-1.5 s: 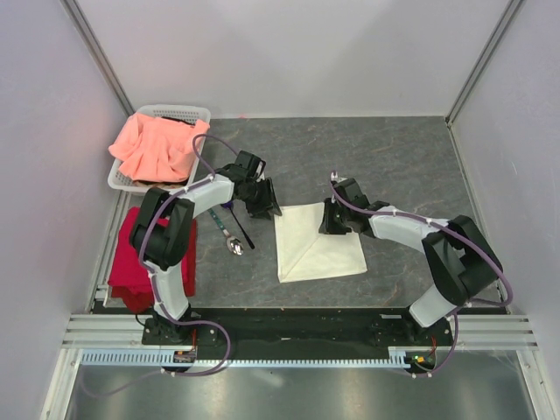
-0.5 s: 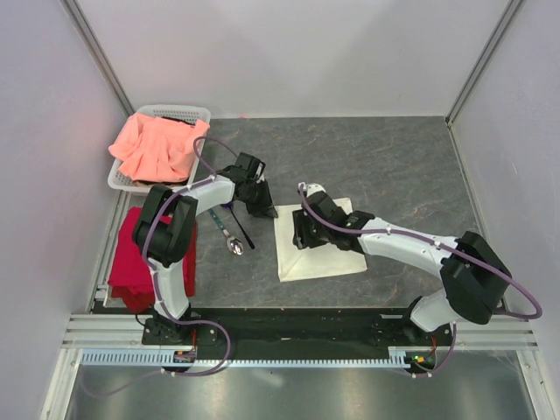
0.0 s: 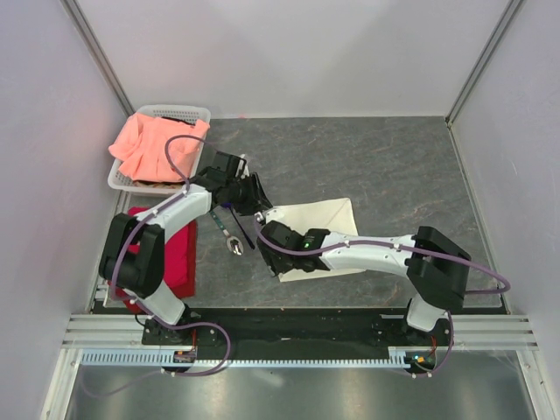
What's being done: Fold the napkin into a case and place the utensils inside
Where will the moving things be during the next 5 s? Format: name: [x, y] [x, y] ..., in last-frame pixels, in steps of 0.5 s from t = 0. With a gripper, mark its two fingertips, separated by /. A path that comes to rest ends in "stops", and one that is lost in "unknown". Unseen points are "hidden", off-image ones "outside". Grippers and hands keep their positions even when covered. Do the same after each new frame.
cream cloth napkin: [318, 241] [318, 241] [317, 241] [317, 241] [315, 242] [317, 240] [321, 237] [323, 236] [323, 235] [320, 234] [267, 219]
robot's left gripper: [263, 212]/[272, 208] [256, 214]/[263, 210] [257, 215]/[264, 211] [257, 214]/[264, 211] [255, 214]/[263, 209] [260, 219]/[272, 210] [267, 222]/[280, 211] [272, 221]/[284, 211] [277, 219]/[282, 214] [280, 211]/[280, 211] [243, 175]/[243, 175]
robot's right gripper: [271, 267]/[285, 259] [273, 275]/[283, 270] [275, 273]/[285, 267] [276, 276]/[285, 271] [281, 272]/[281, 272] [286, 265]/[286, 265] [297, 255]/[297, 255] [297, 247]/[297, 247] [299, 244]/[299, 244] [299, 248]/[299, 248] [243, 241]/[243, 241]

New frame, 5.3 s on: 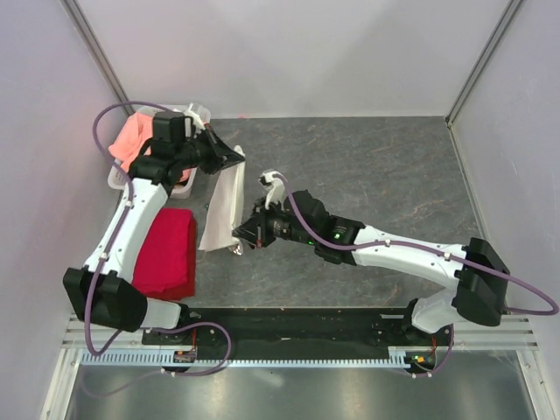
cream cloth napkin: [224, 206] [275, 238] [290, 242] [297, 243] [297, 243] [297, 243] [297, 243] [297, 243] [297, 243] [299, 244] [301, 245]
robot's left gripper: [243, 158]/[243, 158] [303, 199]/[303, 199] [326, 206]/[326, 206] [320, 185]/[333, 181] [311, 243]/[323, 243] [326, 276]/[335, 278] [332, 277]/[340, 279] [331, 278]/[338, 280] [335, 279]/[335, 279] [338, 277]/[338, 277] [341, 276]/[343, 276]
robot's right gripper: [234, 234]/[234, 234] [309, 264]/[309, 264] [332, 268]/[332, 268] [332, 270]/[355, 273] [338, 256]/[348, 257] [341, 278]/[347, 279] [340, 278]/[346, 279] [340, 277]/[348, 279] [340, 278]/[347, 279] [340, 279]/[340, 279] [344, 281]/[346, 282]

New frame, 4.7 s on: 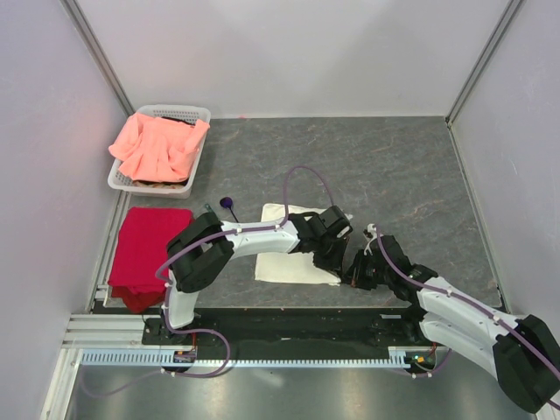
robot's left gripper: [341, 276]/[341, 276] [337, 274]/[341, 274] [305, 233]/[305, 233] [275, 201]/[278, 199] [264, 201]/[271, 196] [264, 204]/[270, 200] [263, 210]/[270, 206] [266, 210]/[273, 205] [270, 209]/[271, 208] [269, 210]/[269, 210] [257, 206]/[270, 197]
robot's right gripper: [339, 281]/[339, 281] [346, 278]/[350, 279] [337, 275]/[348, 277] [342, 269]/[354, 273] [345, 218]/[360, 222] [340, 214]/[351, 218] [339, 214]/[349, 218] [338, 213]/[348, 216] [342, 214]/[345, 214] [346, 210]/[346, 210] [346, 210]/[346, 210]

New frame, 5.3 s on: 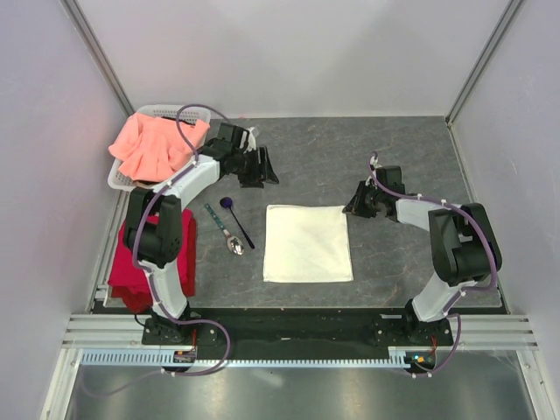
cream cloth napkin: [308, 244] [311, 241] [312, 241] [321, 242] [323, 242] [323, 242] [323, 242] [321, 244] [320, 245] [324, 244] [328, 243]
robot's left gripper: [264, 186]/[278, 182] [281, 201]/[282, 201] [281, 209]/[282, 209] [282, 214]/[285, 213] [259, 189]/[267, 186] [230, 207]/[237, 201] [231, 216]/[238, 210] [232, 218]/[240, 211] [242, 222]/[250, 213] [260, 226]/[272, 216] [269, 223]/[283, 212]
robot's right gripper: [345, 211]/[345, 211] [348, 207]/[348, 207] [338, 223]/[344, 223] [352, 244]/[355, 245] [329, 232]/[345, 229] [273, 272]/[293, 262] [277, 274]/[291, 268] [285, 274]/[288, 273] [288, 272]/[288, 272] [307, 263]/[307, 263] [320, 258]/[320, 258]

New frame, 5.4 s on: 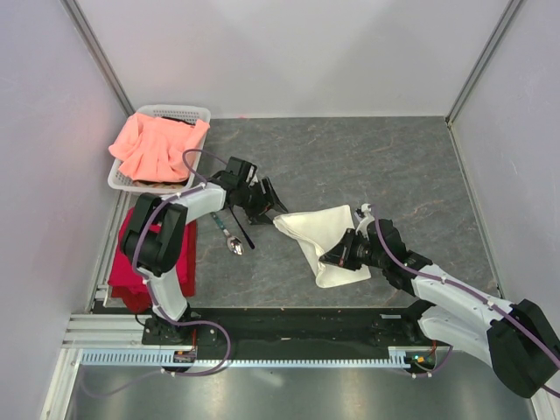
robot's left gripper: [273, 222]/[287, 212] [285, 222]/[292, 216] [281, 217]/[281, 217] [278, 210]/[278, 210] [290, 209]/[290, 209] [288, 198]/[288, 198] [294, 200]/[294, 200] [298, 202]/[298, 202] [292, 206]/[298, 203] [279, 209]/[293, 203] [294, 233]/[305, 231]
robot's right gripper: [321, 259]/[321, 259] [320, 259]/[320, 259] [314, 264]/[314, 264] [309, 265]/[309, 265] [324, 264]/[324, 264] [317, 244]/[334, 243] [294, 220]/[312, 213] [291, 216]/[305, 210] [299, 215]/[299, 215] [310, 210]/[310, 210] [324, 224]/[324, 224]

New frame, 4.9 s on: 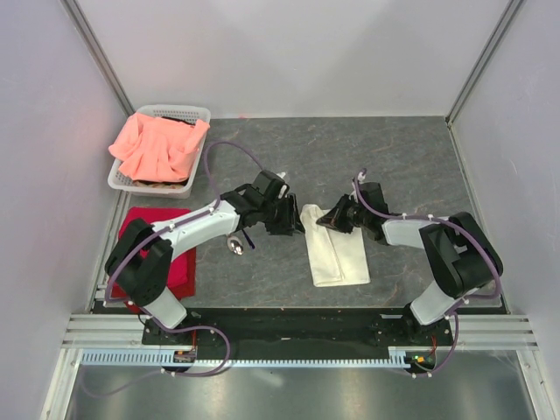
robot's left gripper: [293, 232]/[303, 231] [300, 218]/[313, 215] [313, 204]/[325, 207] [319, 205]/[332, 207] [329, 208]/[331, 208] [330, 208]/[330, 208] [332, 210]/[332, 210] [339, 216]/[339, 216] stops
robot's right gripper: [319, 222]/[319, 222] [330, 221]/[330, 221] [332, 221]/[332, 221] [332, 222]/[332, 222] [331, 221]/[332, 222] [344, 214]/[351, 220] [346, 223]/[346, 223] [345, 220]/[345, 220] [347, 219]/[349, 221] [340, 250]/[351, 254] [343, 270]/[354, 273]

